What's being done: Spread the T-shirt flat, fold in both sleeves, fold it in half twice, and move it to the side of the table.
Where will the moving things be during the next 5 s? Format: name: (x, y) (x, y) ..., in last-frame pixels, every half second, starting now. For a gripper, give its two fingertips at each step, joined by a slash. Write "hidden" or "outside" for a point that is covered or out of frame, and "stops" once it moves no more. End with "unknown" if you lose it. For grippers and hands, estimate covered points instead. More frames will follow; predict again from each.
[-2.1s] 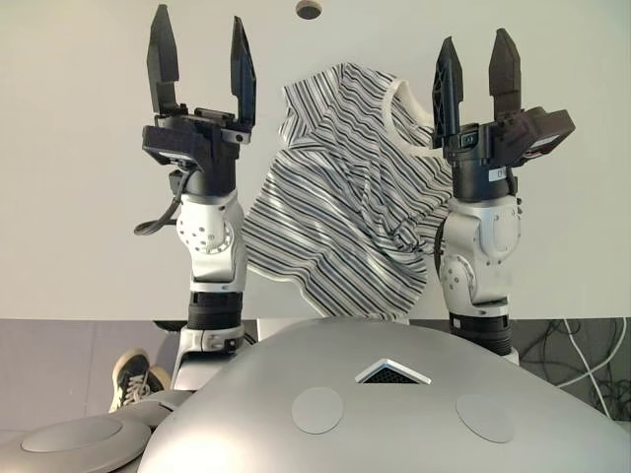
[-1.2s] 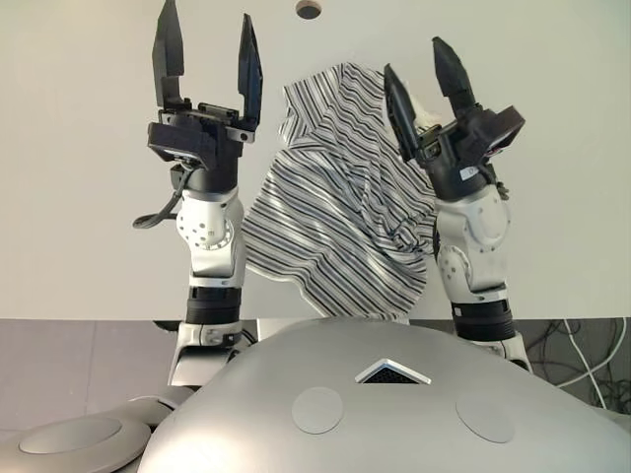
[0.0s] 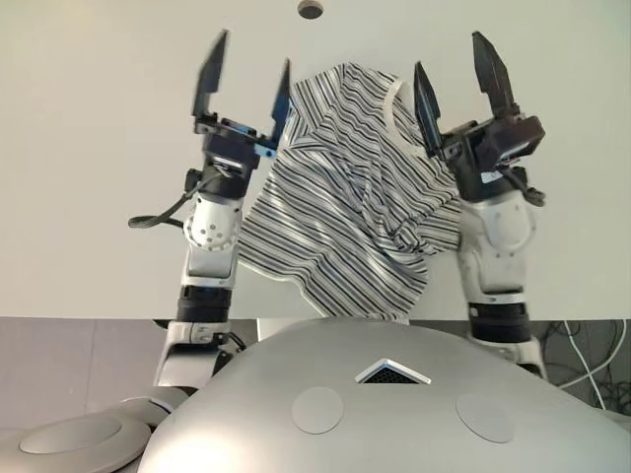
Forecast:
striped T-shirt: (359, 194) (361, 188) (371, 157) (374, 141) (376, 143) (394, 158) (394, 164) (387, 175) (372, 178) stops
left gripper: (226, 30)/(288, 58) (306, 166)/(314, 197) (321, 170)/(328, 204) (328, 133)/(348, 173) (280, 37)/(319, 67) (312, 12)/(341, 36) (325, 67)/(330, 102) (306, 103)/(309, 134) (250, 90)/(269, 113) (140, 29)/(202, 31) (227, 142)/(227, 152)
right gripper: (418, 61)/(475, 32) (413, 185)/(429, 151) (439, 109)/(454, 70) (434, 113)/(452, 73) (412, 230)/(419, 195) (440, 251)/(441, 215) (441, 243)/(457, 195) (449, 225)/(469, 176) (453, 208)/(476, 162) (488, 142)/(528, 96) (518, 116)/(566, 74)

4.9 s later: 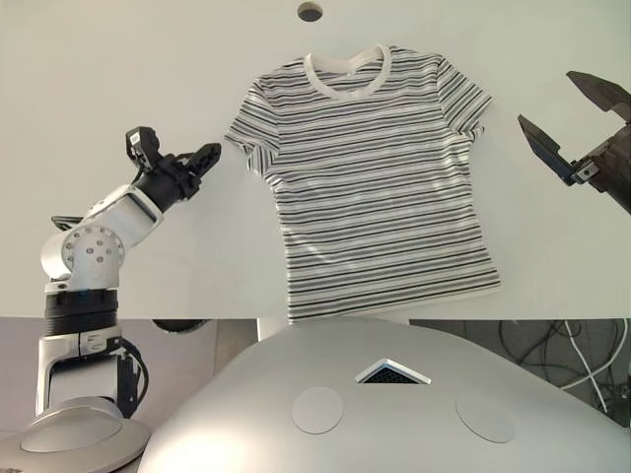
left gripper: (219, 145)/(219, 155) (245, 131)/(245, 143) (244, 127)/(244, 137) (241, 123)/(243, 129) (264, 107)/(268, 112) (307, 101)/(314, 106) (334, 96)/(346, 105) (349, 93)/(364, 104) stops
right gripper: (519, 115)/(567, 73) (513, 118)/(560, 77) (508, 122)/(555, 80) (505, 123)/(551, 81) (498, 128)/(542, 88) (492, 128)/(526, 96) (488, 116)/(500, 98) (484, 108)/(482, 98) (479, 104)/(476, 94) (480, 102)/(478, 95) (479, 97)/(478, 91)

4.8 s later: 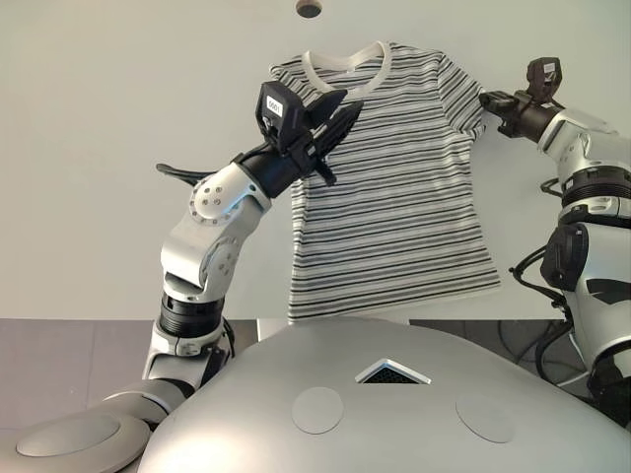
left gripper: (348, 91)/(364, 102) (347, 90)/(363, 101) (354, 93)/(370, 102) (323, 172)/(331, 183) (292, 252)/(293, 264) (279, 305)/(276, 316) (294, 310)/(288, 321) (302, 308)/(295, 321) (304, 311)/(299, 320) stops
right gripper: (481, 102)/(479, 96) (475, 90)/(475, 84) (428, 76)/(432, 69) (464, 137)/(470, 125) (501, 197)/(508, 182) (516, 228)/(524, 211) (504, 220)/(512, 202) (499, 219)/(506, 201) (493, 221)/(500, 203) (487, 223)/(494, 205) (514, 258)/(517, 240)

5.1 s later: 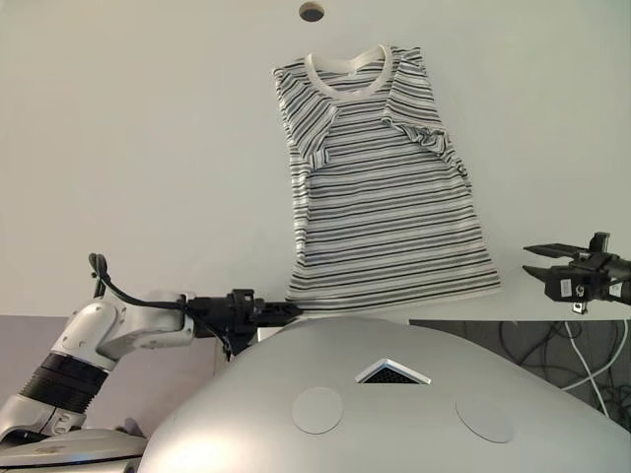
striped T-shirt: (379, 187) (379, 187) (379, 186) (376, 185) (371, 187) (369, 161) (365, 130) (363, 129) (362, 128) (357, 145) (353, 162)
left gripper: (303, 310)/(299, 316) (303, 309)/(299, 315) (303, 309)/(299, 314) (294, 281)/(292, 288) (279, 272)/(279, 281) (258, 162)/(260, 170) (239, 73)/(247, 80) (229, 37)/(263, 40) (219, 0)/(279, 0) (240, 0)/(292, 10) (260, 0)/(305, 20)
right gripper: (522, 266)/(523, 248) (496, 286)/(488, 261) (487, 283)/(479, 272) (490, 288)/(483, 277) (503, 275)/(495, 260) (511, 167)/(507, 155) (477, 62)/(477, 51) (437, 66)/(441, 50) (396, 71)/(404, 48) (381, 131)/(384, 111) (366, 192)/(363, 175)

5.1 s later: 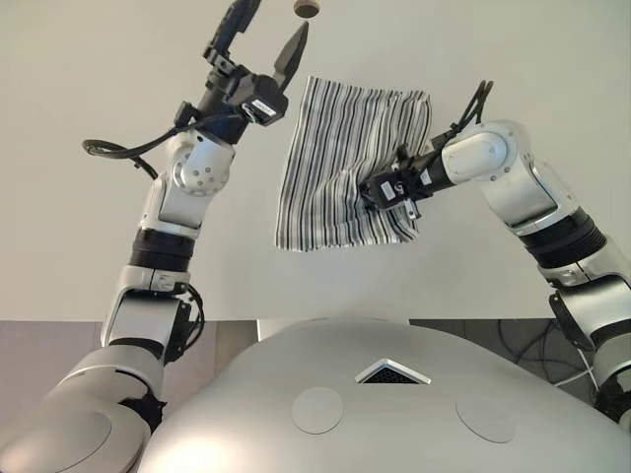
striped T-shirt: (352, 166) (361, 162) (361, 162) (361, 162) (361, 161) (361, 161) (361, 161) (360, 188) (356, 195) (350, 170) (348, 150)
left gripper: (264, 0)/(308, 22) (307, 142)/(314, 171) (261, 230)/(259, 254) (301, 212)/(294, 235) (317, 206)/(308, 225) (316, 208)/(308, 222) (314, 210)/(309, 218) (317, 233)/(309, 242) (314, 215)/(308, 224) (303, 133)/(303, 144) (294, 102)/(299, 111)
right gripper: (363, 204)/(359, 187) (401, 221)/(404, 199) (492, 148)/(509, 125) (462, 221)/(469, 202) (436, 249)/(436, 232) (413, 248)/(409, 232) (389, 246)/(383, 232) (415, 265)/(408, 254) (422, 248)/(417, 239) (401, 175)/(400, 167) (397, 121)/(399, 114)

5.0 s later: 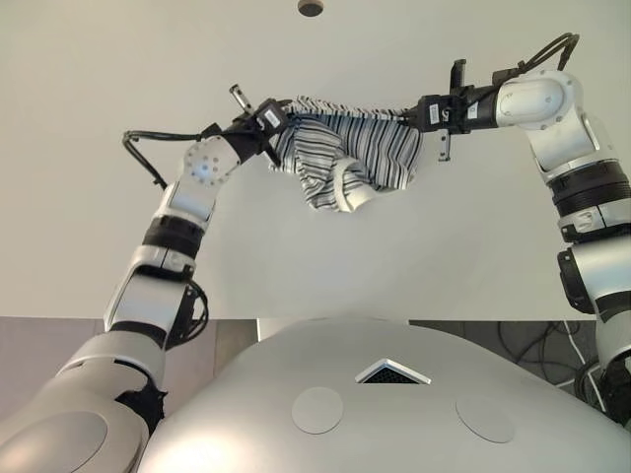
striped T-shirt: (348, 150) (372, 140) (369, 158) (372, 162) (376, 166) (374, 165) (375, 165) (378, 163) (375, 159) (381, 158) (382, 142)
left gripper: (294, 102)/(299, 111) (314, 108)/(317, 116) (314, 123)/(317, 129) (316, 131)/(320, 137) (317, 135)/(321, 141) (317, 136)/(321, 142) (315, 138)/(319, 144) (310, 136)/(316, 142) (301, 127)/(314, 134) (323, 139)/(334, 157) (304, 51)/(322, 70)
right gripper: (397, 121)/(399, 114) (435, 66)/(439, 56) (378, 185)/(373, 177) (345, 231)/(343, 219) (348, 219)/(344, 206) (357, 201)/(354, 193) (399, 155)/(396, 148) (436, 129)/(439, 118) (433, 130)/(445, 111) (434, 129)/(449, 109) (466, 82)/(490, 61)

